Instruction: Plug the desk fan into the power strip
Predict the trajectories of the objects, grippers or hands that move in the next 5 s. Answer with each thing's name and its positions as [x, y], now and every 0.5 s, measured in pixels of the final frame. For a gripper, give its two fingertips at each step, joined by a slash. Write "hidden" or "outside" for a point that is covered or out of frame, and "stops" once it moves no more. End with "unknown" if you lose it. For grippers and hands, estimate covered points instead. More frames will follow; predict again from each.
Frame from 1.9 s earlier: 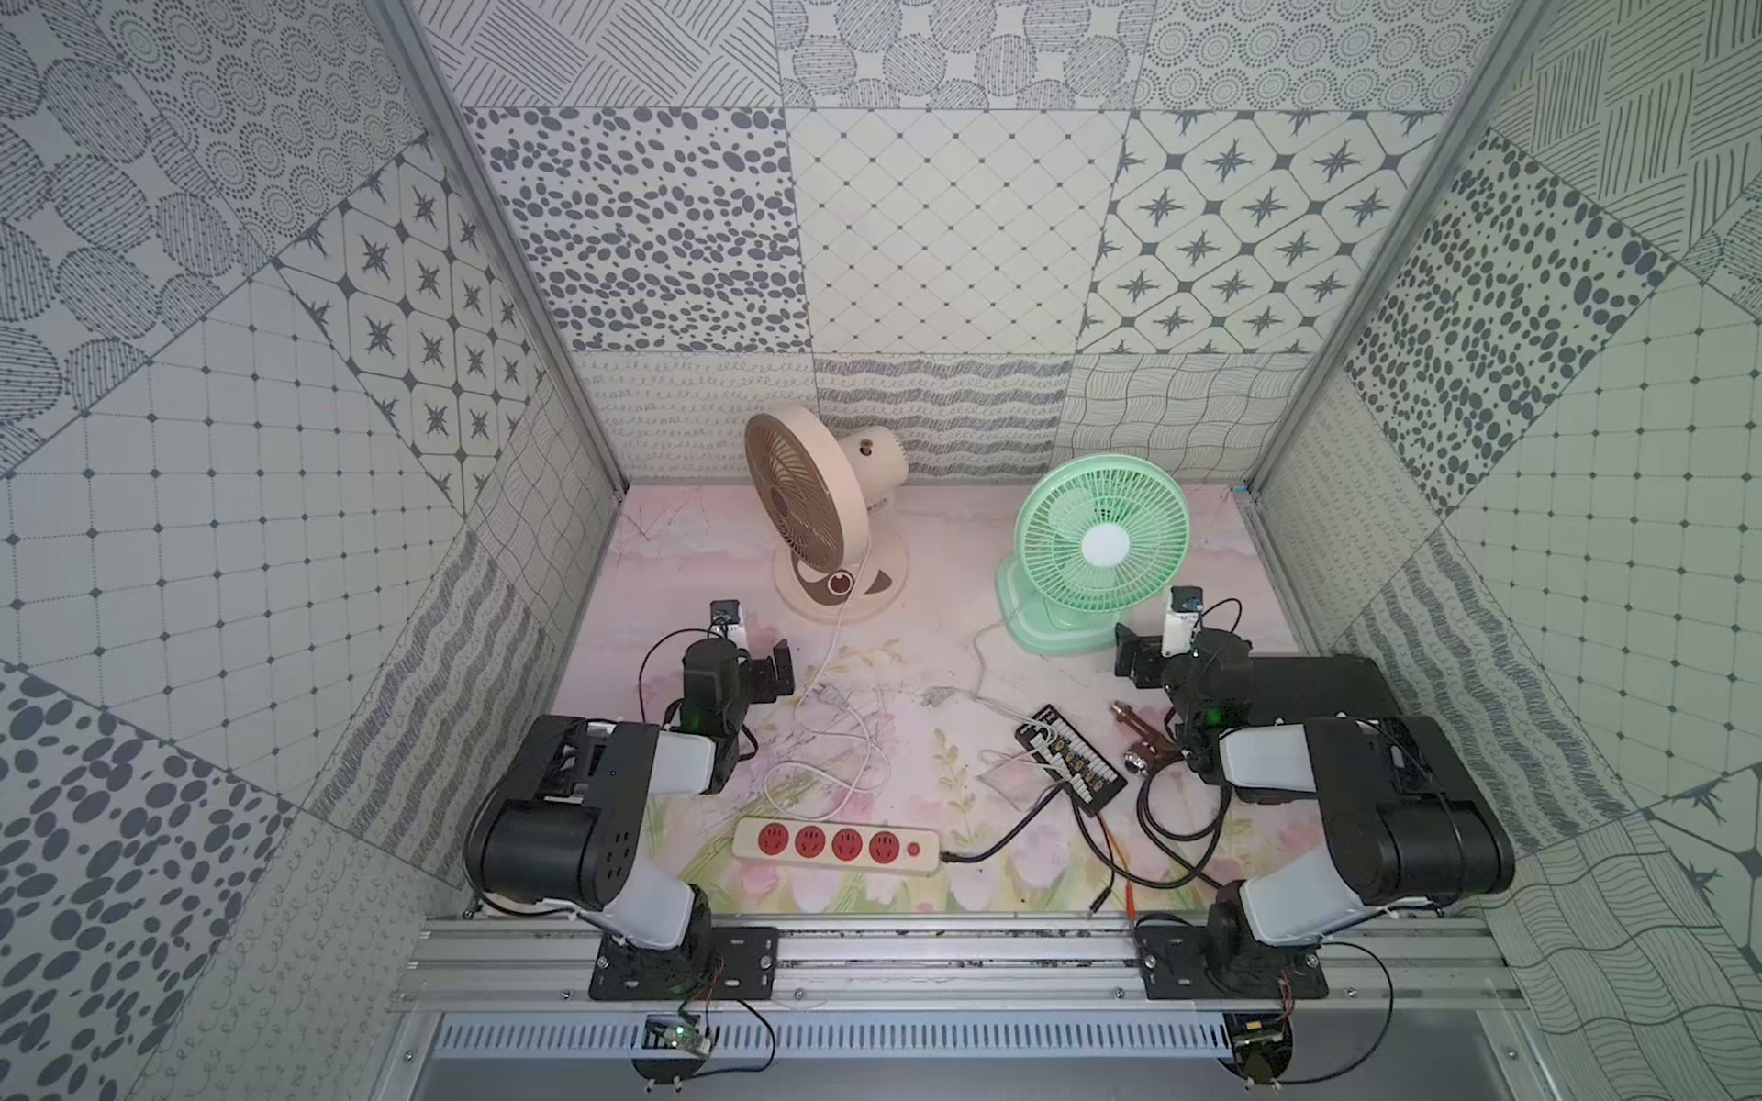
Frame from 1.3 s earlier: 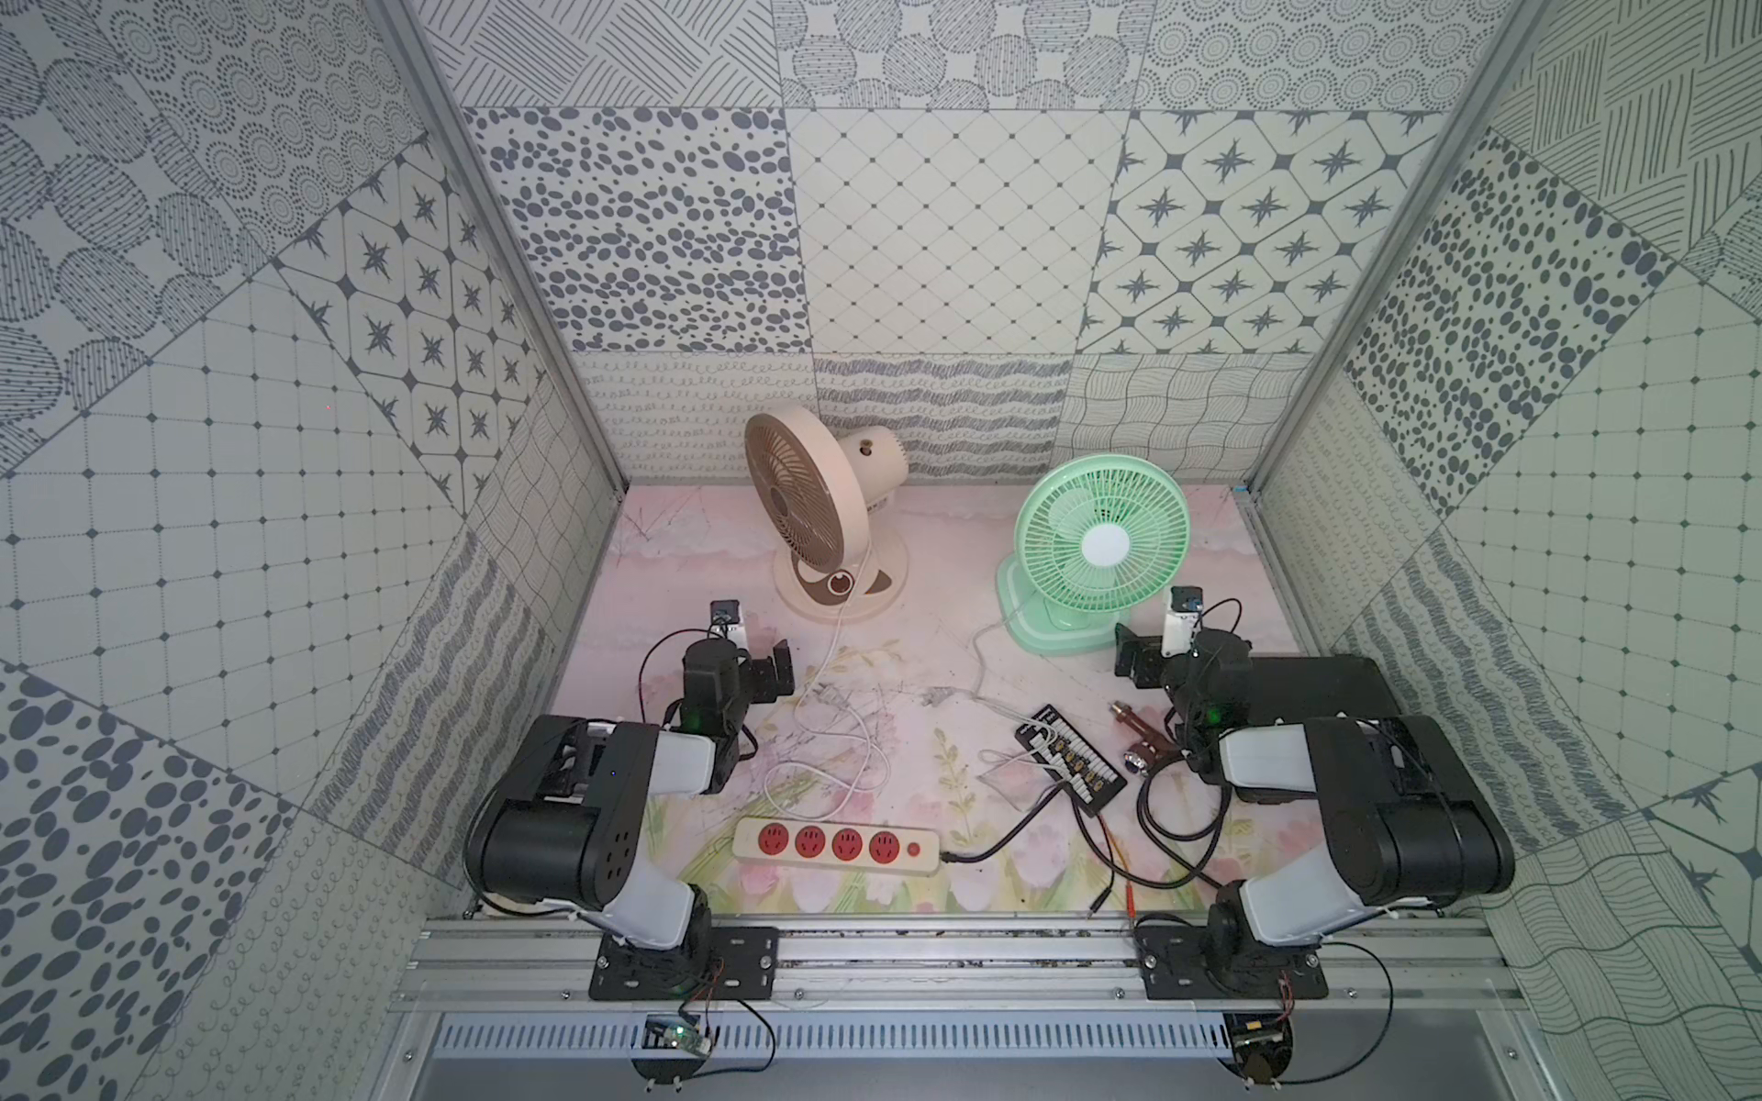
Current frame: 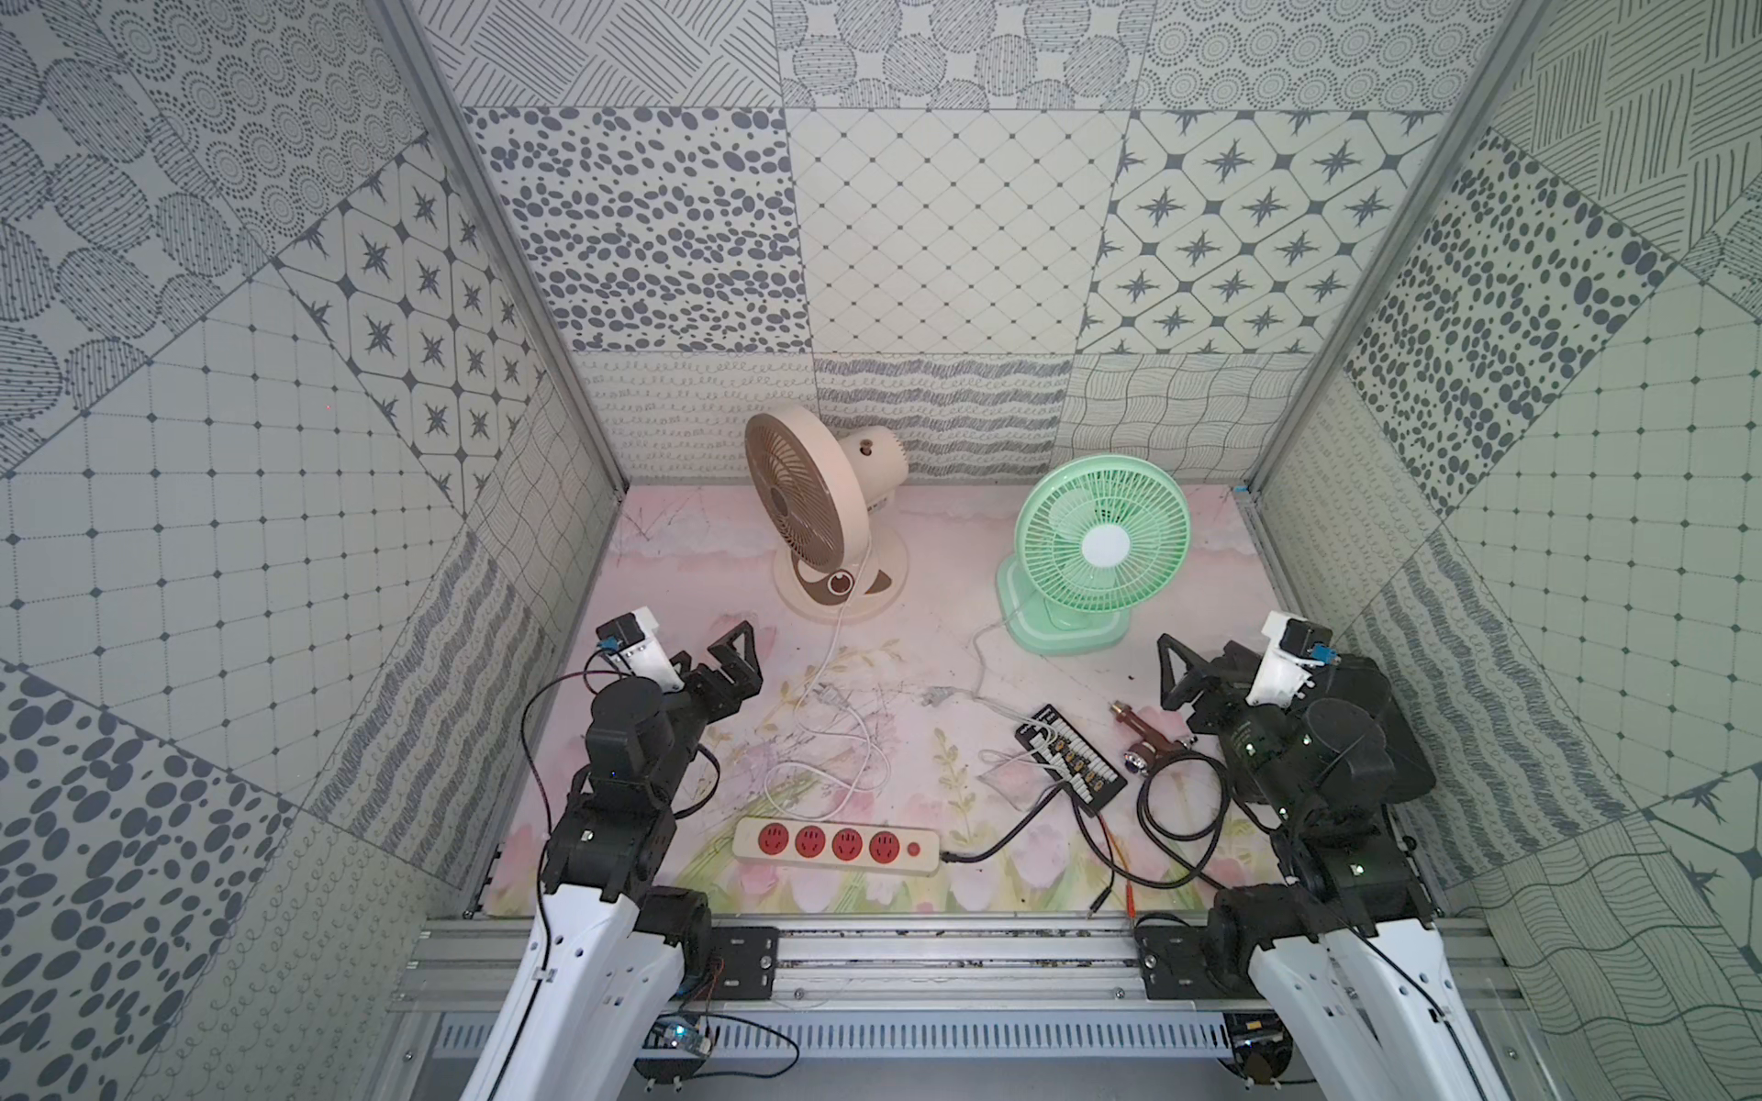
cream power strip with red sockets: [837, 842] [837, 842] [837, 842] [837, 842] [837, 842] [842, 826] [856, 806] stops
robot's left gripper: [688, 655]/[747, 627] [734, 745]/[777, 702] [757, 782]/[796, 728] [763, 787]/[801, 732] [765, 779]/[805, 727] [766, 772]/[809, 723] [774, 755]/[824, 712] [790, 707]/[842, 673] [790, 703]/[835, 677] [766, 732]/[818, 702] [760, 742]/[816, 710]
robot's right gripper: [1160, 638]/[1223, 646] [1080, 692]/[1115, 689] [958, 817]/[994, 766] [908, 872]/[934, 804] [887, 881]/[904, 820] [894, 863]/[905, 823] [906, 842]/[928, 791] [912, 774]/[957, 726] [907, 714]/[940, 696] [881, 699]/[903, 686] [875, 707]/[893, 691]

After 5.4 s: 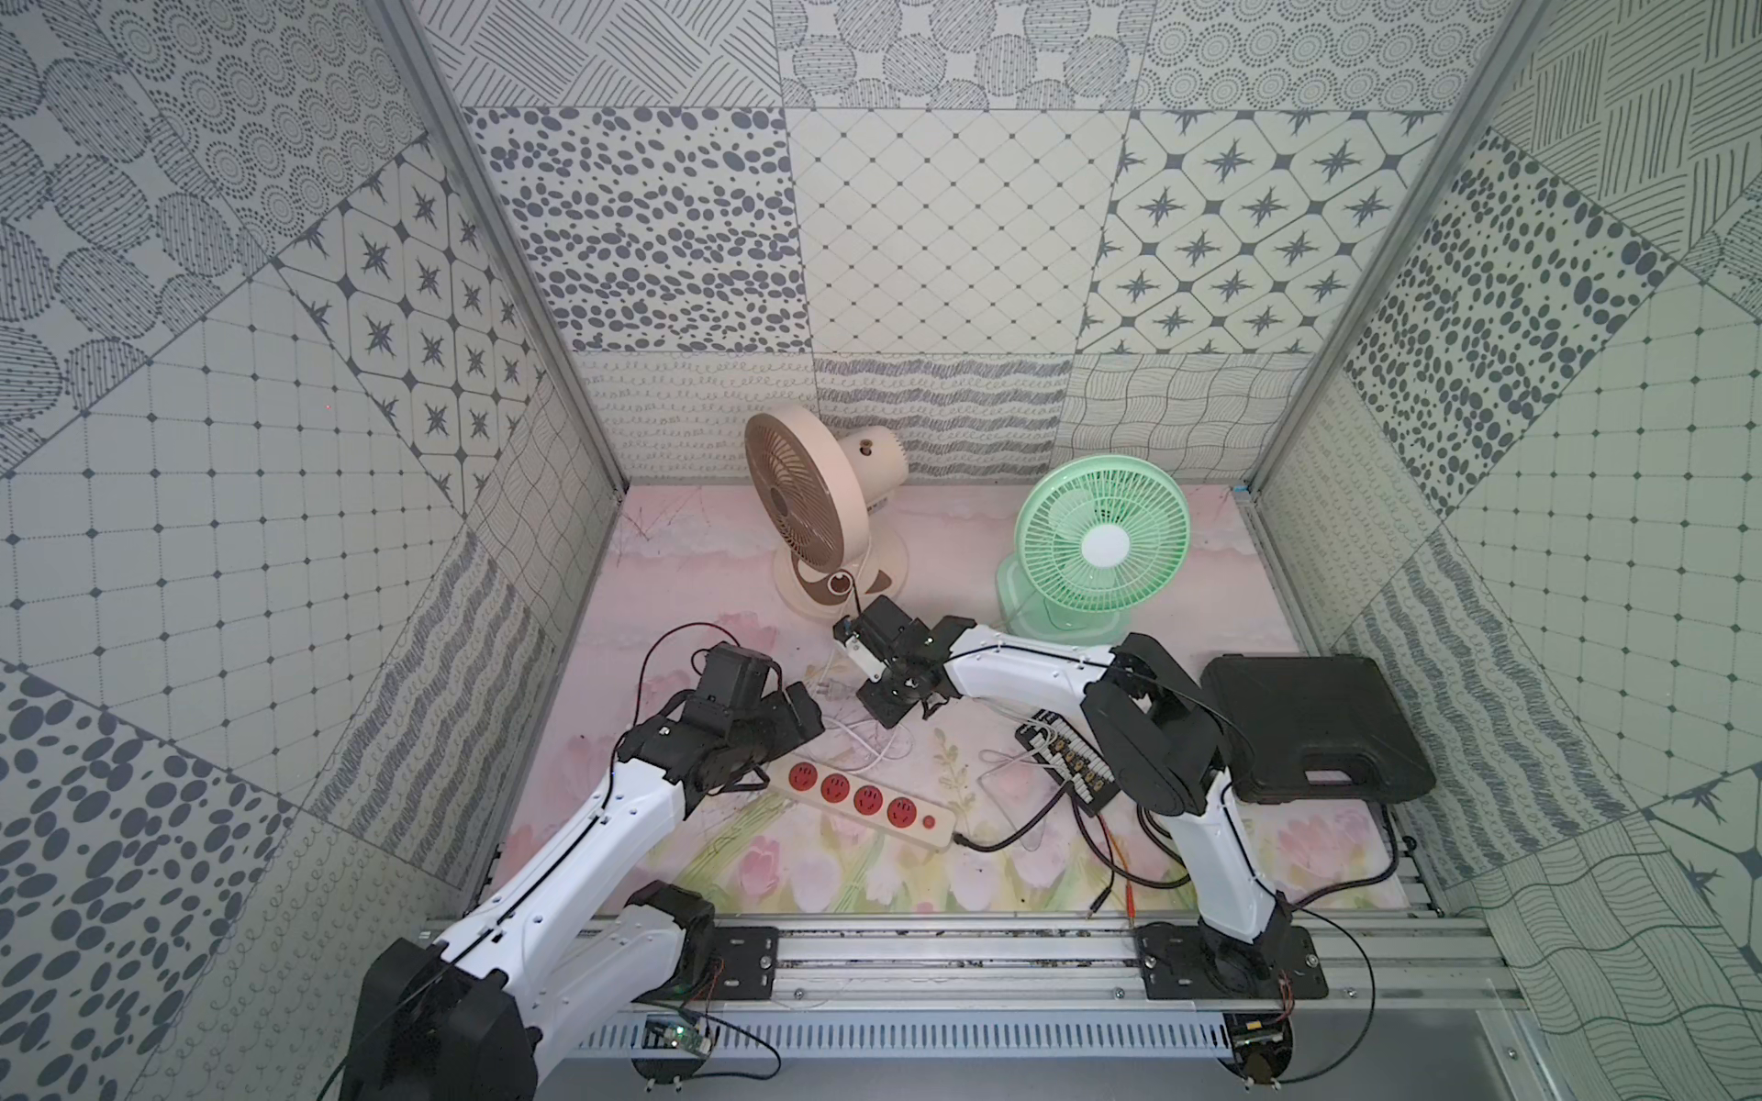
white fan plug: [829, 694] [836, 647] [852, 581] [865, 590] [860, 635] [863, 651] [867, 658] [866, 663] [861, 663] [859, 657] [857, 648]
robot's left gripper: [758, 746]/[818, 711] [752, 735]/[812, 699] [751, 696]/[805, 657] [799, 634]/[829, 596] [841, 623]/[854, 599] [837, 653]/[854, 625] [848, 680]/[861, 643] [859, 671]/[862, 640] [853, 666]/[852, 649] [850, 655]/[850, 650] [849, 645]/[849, 640]
robot's right gripper: [874, 703]/[882, 696] [879, 677]/[881, 674] [896, 590]/[898, 587] [914, 626]/[916, 623] [912, 656]/[914, 653] [909, 663]/[911, 660] [912, 672]/[914, 669] [915, 677]/[916, 674] [912, 682]/[914, 679] [910, 681]/[911, 678] [892, 689]/[934, 651]

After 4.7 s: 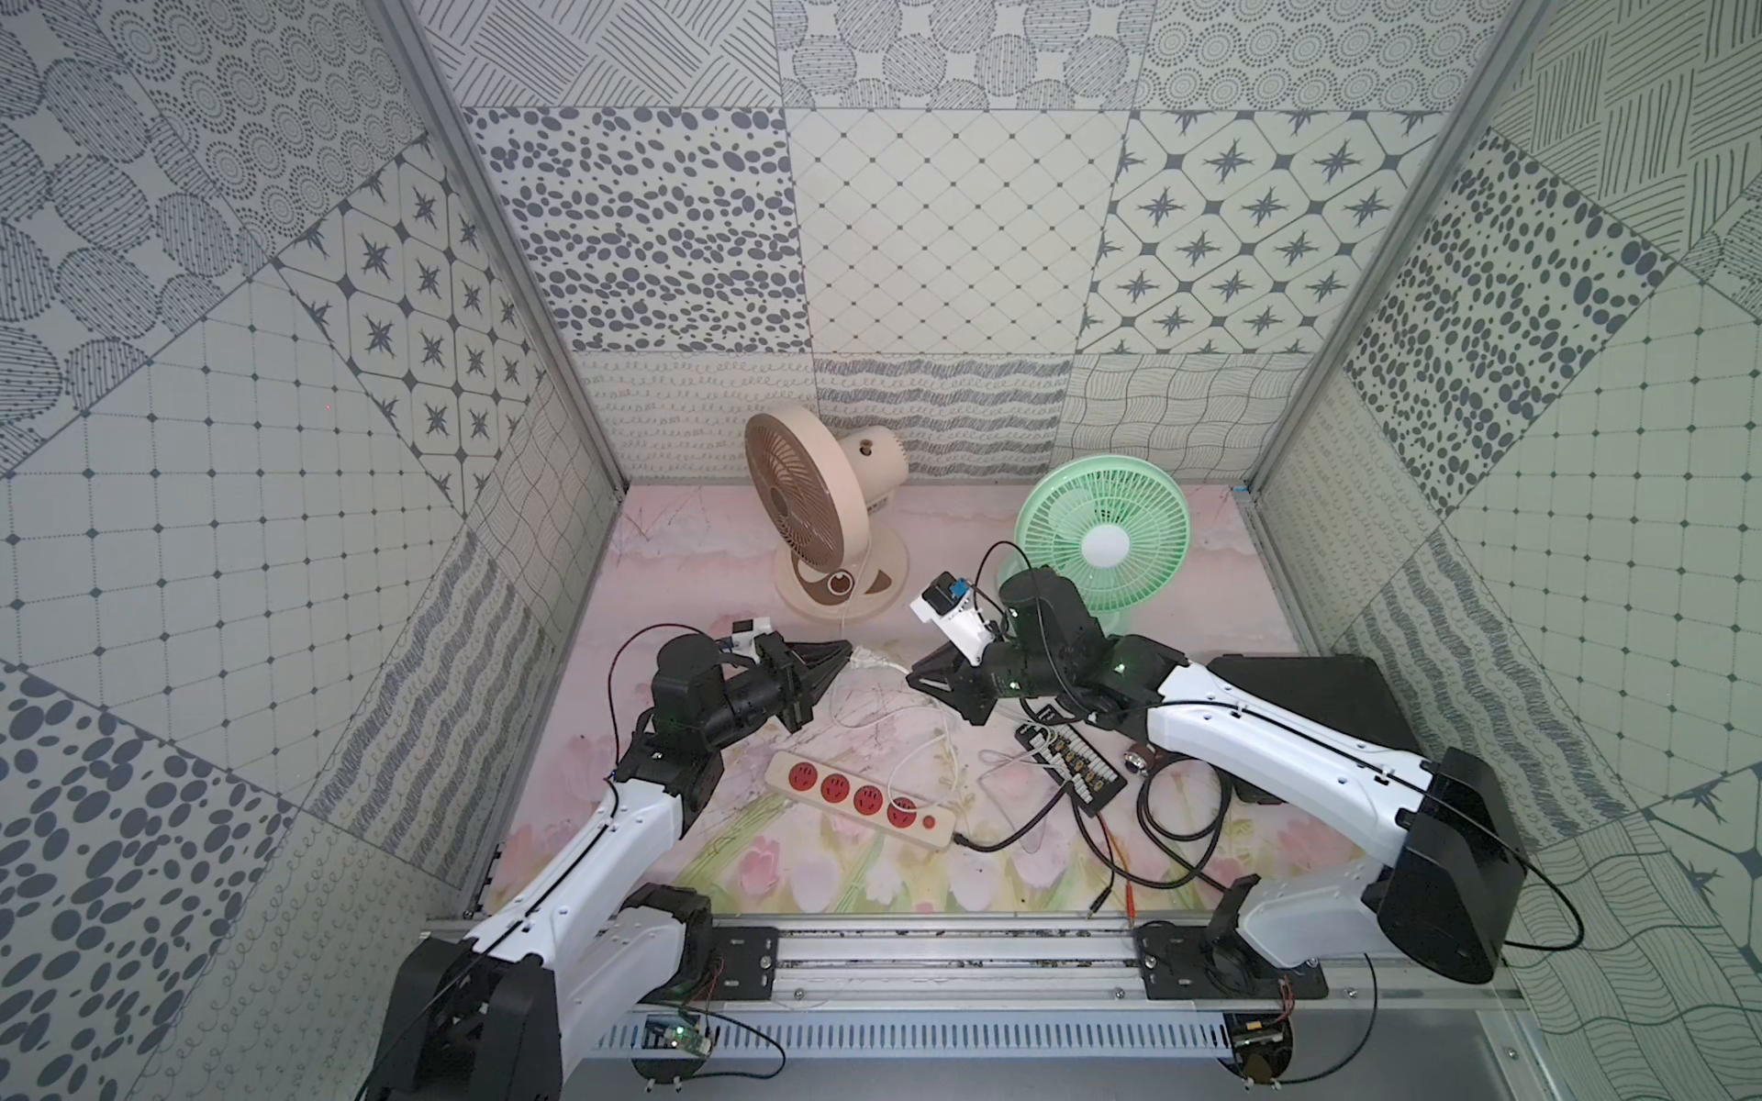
white fan plug: [859, 655] [856, 644] [849, 581] [846, 567] [832, 588] [823, 606] [825, 608] [827, 613] [839, 622] [876, 655] [865, 704]
robot's left gripper: [851, 652]/[851, 647] [841, 636]/[841, 632] [833, 501]/[833, 497] [833, 500]/[834, 497] [810, 591]/[811, 588] [804, 603]/[804, 600] [804, 602]/[803, 599] [805, 603]/[804, 600] [803, 621]/[806, 584] [777, 688]/[806, 643] [763, 759]/[805, 713]
robot's right gripper: [907, 683]/[914, 672] [901, 676]/[947, 651] [922, 636]/[960, 630] [860, 630]/[890, 627] [843, 591]/[853, 603] [837, 589]/[840, 597] [827, 591]/[829, 597] [821, 598]/[822, 602] [851, 596]/[854, 598] [876, 642]/[882, 638] [858, 707]/[864, 697]

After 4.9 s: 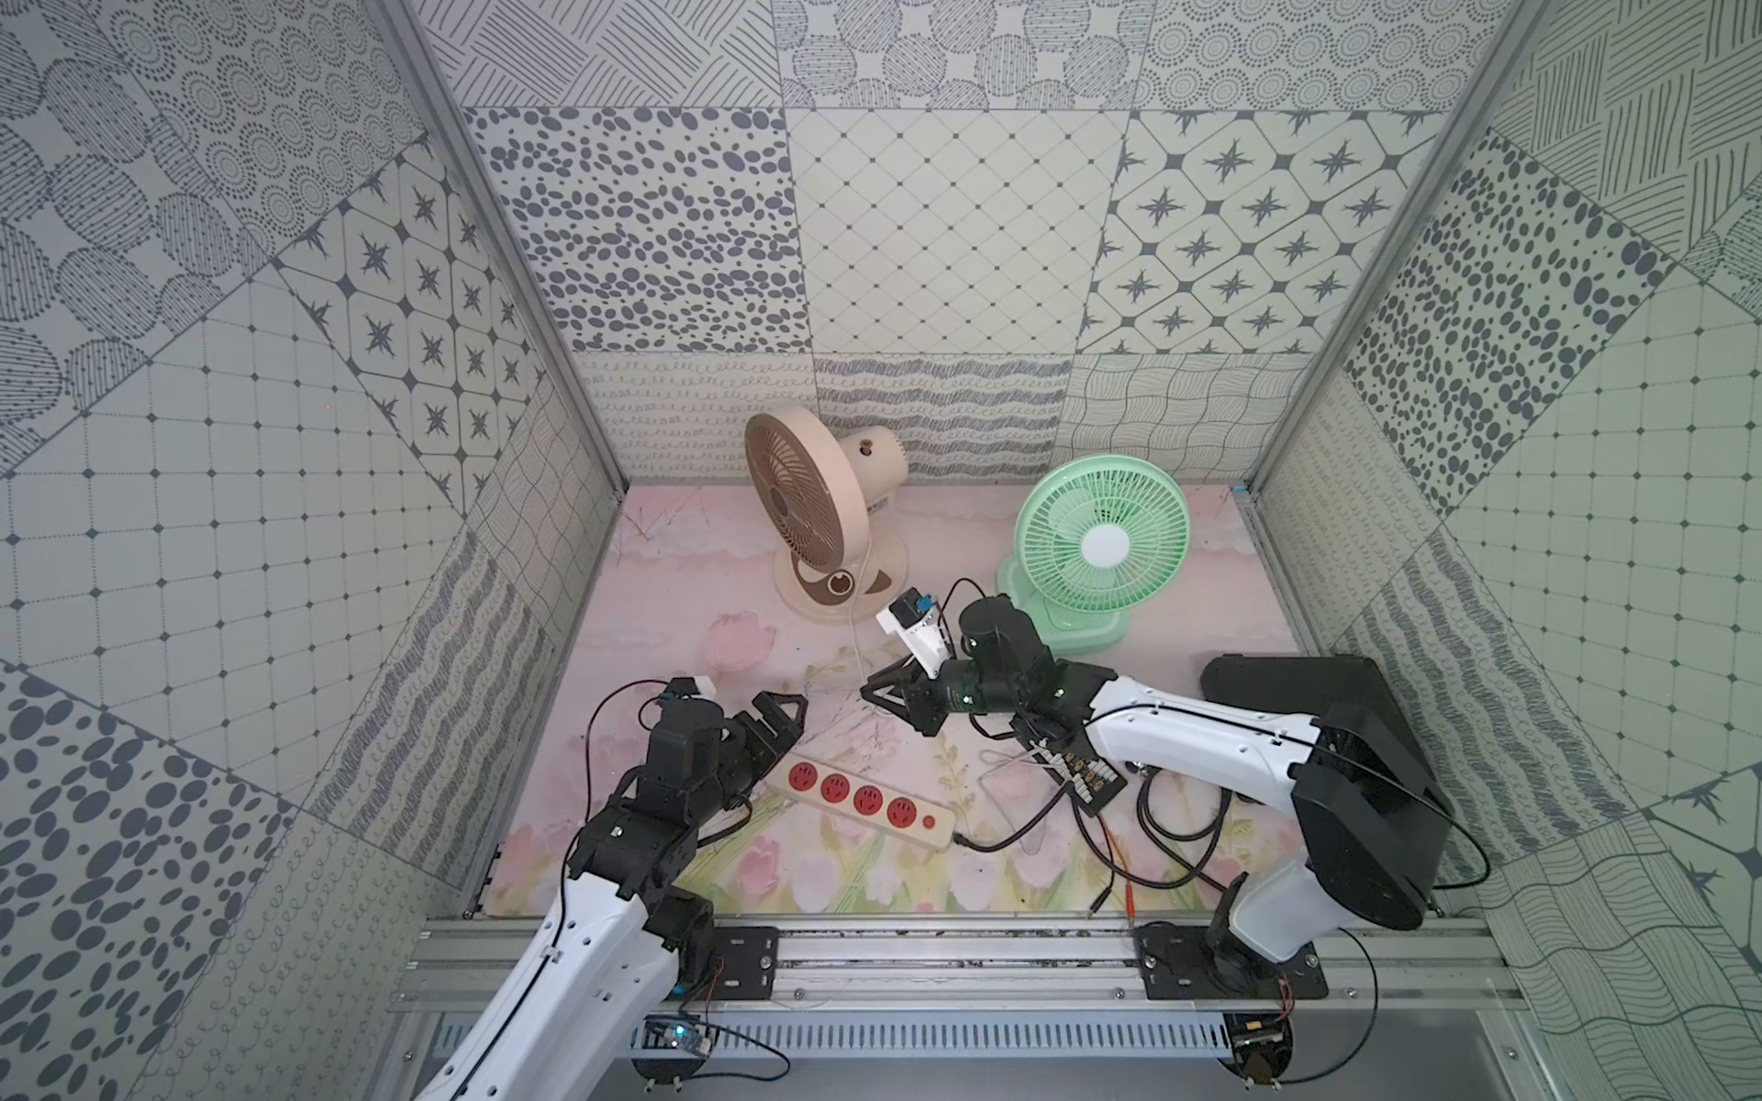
white fan plug: [867, 699] [857, 726] [847, 752] [837, 779] stops
robot's right gripper: [863, 692]/[869, 684] [836, 764]/[839, 751] [831, 785]/[833, 771] stops

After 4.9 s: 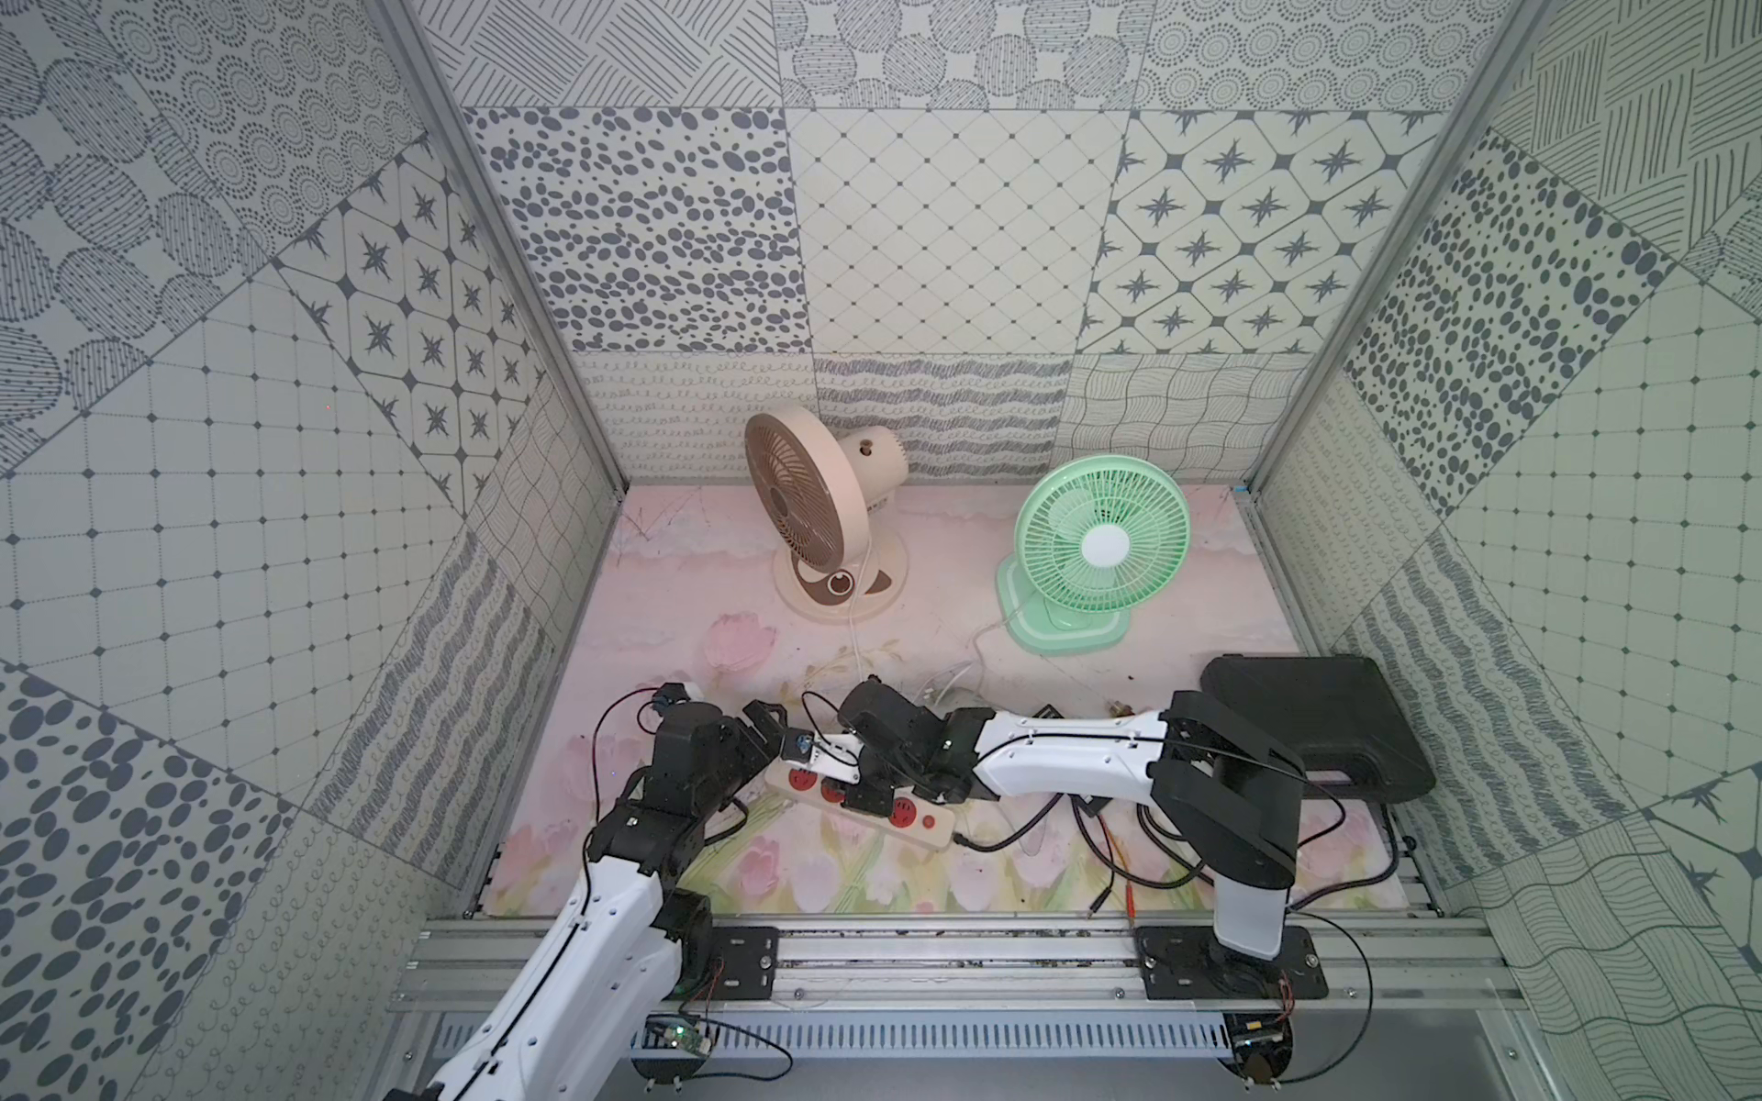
robot's right gripper: [832, 788]/[834, 774] [831, 792]/[833, 777] [831, 790]/[835, 776] [830, 797]/[835, 784] [845, 815]/[857, 785] [862, 845]/[879, 805] [855, 821]/[872, 791] [833, 799]/[852, 772] [829, 787]/[837, 775] [829, 793]/[837, 782] [828, 809]/[849, 778]

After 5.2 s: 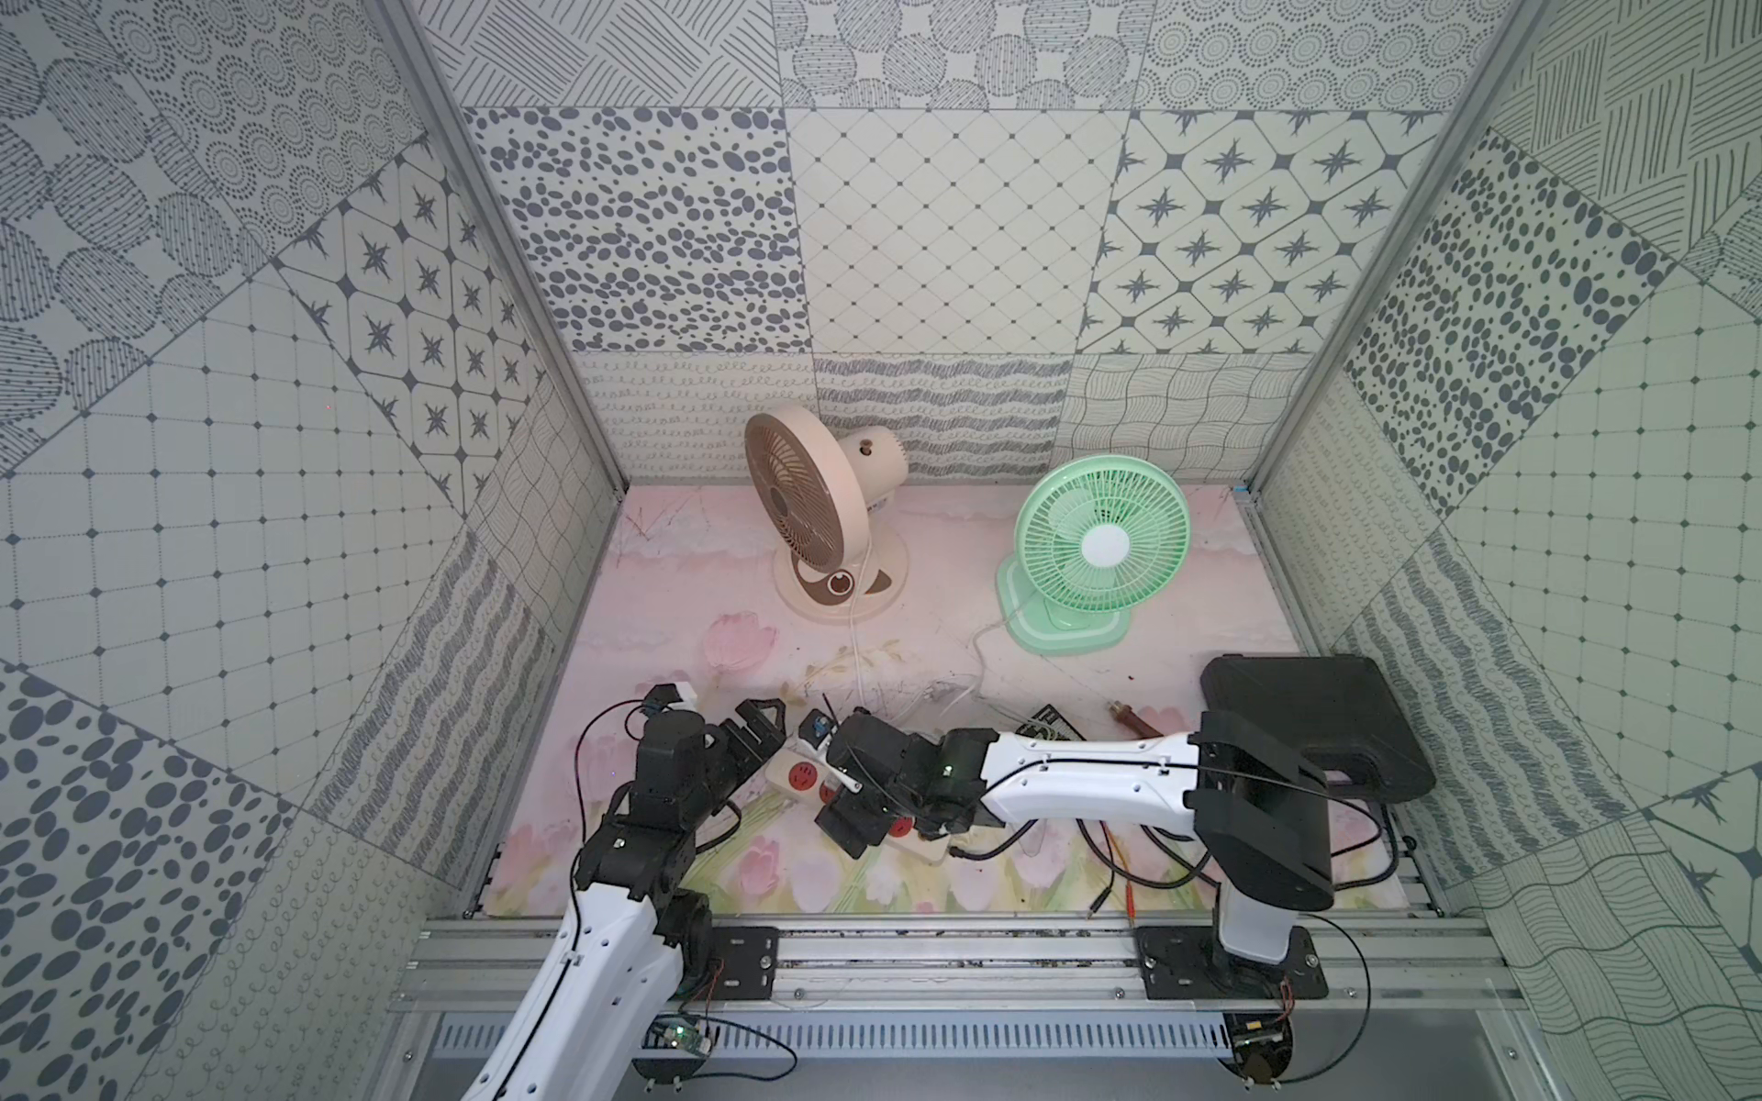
robot's left gripper: [737, 748]/[780, 705] [746, 738]/[787, 701] [800, 713]/[849, 691] [897, 674]/[962, 678] [939, 700]/[979, 709] [944, 716]/[972, 724] [948, 715]/[952, 716] [907, 617]/[912, 618] [771, 606]/[776, 605] [695, 646]/[699, 644] [649, 663]/[703, 622]
robot's right gripper: [822, 822]/[865, 762] [851, 831]/[900, 774] [926, 755]/[978, 722] [1017, 707]/[1067, 706] [1034, 730]/[1085, 724] [1039, 731]/[1090, 726] [1039, 735]/[1088, 729] [1038, 736]/[1086, 730] [1036, 739]/[1083, 733] [1031, 746]/[1076, 739] [1028, 757]/[1070, 749]

